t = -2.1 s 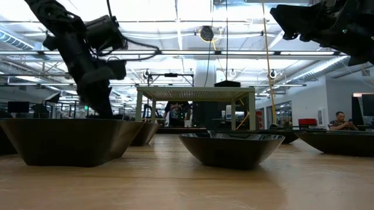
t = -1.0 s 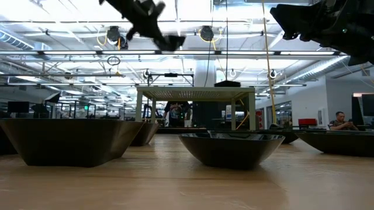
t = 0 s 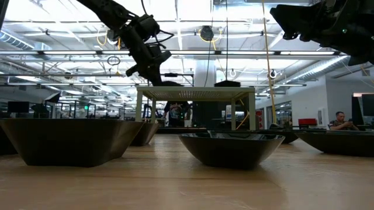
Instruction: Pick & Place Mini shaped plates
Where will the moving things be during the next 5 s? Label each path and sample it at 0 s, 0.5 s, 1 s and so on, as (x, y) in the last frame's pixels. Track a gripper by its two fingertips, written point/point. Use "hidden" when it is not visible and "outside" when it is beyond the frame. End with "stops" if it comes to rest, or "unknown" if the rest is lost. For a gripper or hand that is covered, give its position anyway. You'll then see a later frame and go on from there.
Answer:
black mini shaped dish: (130, 134) (130, 134) (130, 134) (130, 134) (130, 134) (143, 134) (144, 134) (141, 134) (128, 131) (113, 127) hidden
robot's left gripper: (159, 85)/(161, 84) (156, 69)/(159, 68) (142, 58)/(147, 54) (108, 80)/(116, 75) (102, 111)/(112, 106) (101, 130)/(112, 126) (121, 122)/(131, 116) (119, 125)/(130, 119) (116, 139)/(127, 135) (97, 138)/(106, 137) (97, 137)/(106, 137)

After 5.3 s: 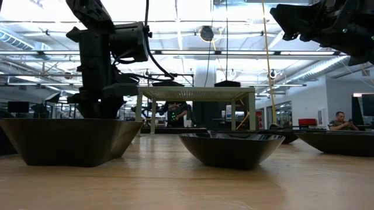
black mini shaped dish: hidden hidden hidden hidden (154, 34) (161, 35) (169, 47) (168, 72) (166, 79) (168, 85) (168, 86)
robot's left gripper: (99, 136)/(107, 137) (92, 138)/(100, 138) (92, 138)/(99, 138) (113, 101)/(113, 101) (153, 34)/(153, 33) (154, 38)/(155, 38) (162, 53)/(162, 53) (159, 75)/(160, 74) (157, 76)/(158, 75) (158, 63)/(160, 61) (116, 40)/(117, 38)

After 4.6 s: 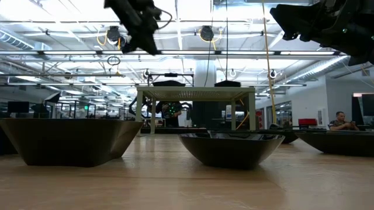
black mini shaped dish: (8, 138) (8, 138) (8, 138) (8, 138) (8, 138) (11, 137) (20, 136) hidden hidden hidden hidden
robot's left gripper: (154, 56)/(156, 54) (107, 34)/(108, 32) (40, 66)/(42, 64) (14, 113)/(13, 110) outside (6, 133)/(3, 128) (35, 133)/(36, 133) (45, 128)/(51, 131) (36, 130)/(39, 133) stops

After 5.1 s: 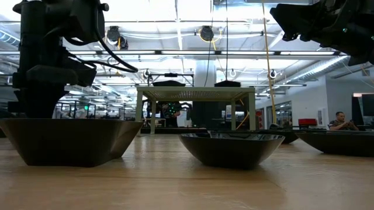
black mini shaped dish: hidden hidden hidden (166, 45) (167, 61) (168, 79) (169, 86) stops
black star-shaped dish: (71, 142) (71, 142) (71, 142) (71, 142) (71, 142) (71, 142) (71, 142) (71, 142) (71, 142) (62, 138) (54, 133)
robot's left gripper: (37, 130)/(40, 133) (44, 129)/(44, 129) (119, 63)/(119, 63) (159, 25)/(159, 25) (158, 66)/(158, 66) (159, 73)/(160, 73) (168, 56)/(171, 52) (119, 48)/(118, 34) (89, 106)/(82, 93) (83, 127)/(74, 115) (69, 150)/(65, 144)

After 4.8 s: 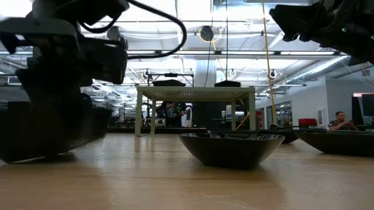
black star-shaped dish: (48, 132) (62, 135) (76, 133) (79, 133) (79, 133) (79, 133) (83, 126) (133, 71) (169, 41) (169, 64) (169, 80)
robot's left gripper: (74, 149)/(66, 142) (65, 143)/(62, 143) (75, 124)/(81, 124) (69, 129)/(76, 130) (68, 129)/(75, 131) (70, 130)/(74, 131) (78, 123)/(78, 123) (140, 53)/(141, 53) (156, 41)/(156, 41) (159, 67)/(160, 67) (161, 70)/(161, 70)

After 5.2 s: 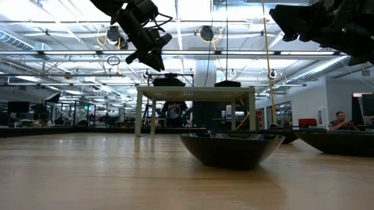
black shallow oval plate: hidden hidden hidden hidden hidden hidden hidden hidden hidden (214, 26) (198, 69)
robot's left gripper: (160, 70)/(163, 69) (159, 56)/(164, 51) (134, 64)/(138, 59) (130, 42)/(123, 36) (131, 39)/(124, 36) (129, 48)/(122, 45) (128, 53)/(120, 50) (127, 55)/(119, 53) (126, 58)/(118, 56) (126, 58)/(119, 55) (125, 61)/(118, 57)
robot's right gripper: (274, 8)/(269, 12) (274, 8)/(269, 12) (278, 4)/(270, 11) (313, 98)/(318, 104) (368, 114)/outside outside outside (357, 133)/(357, 133) (291, 83)/(291, 83) (225, 30)/(225, 30) (205, 68)/(205, 68)

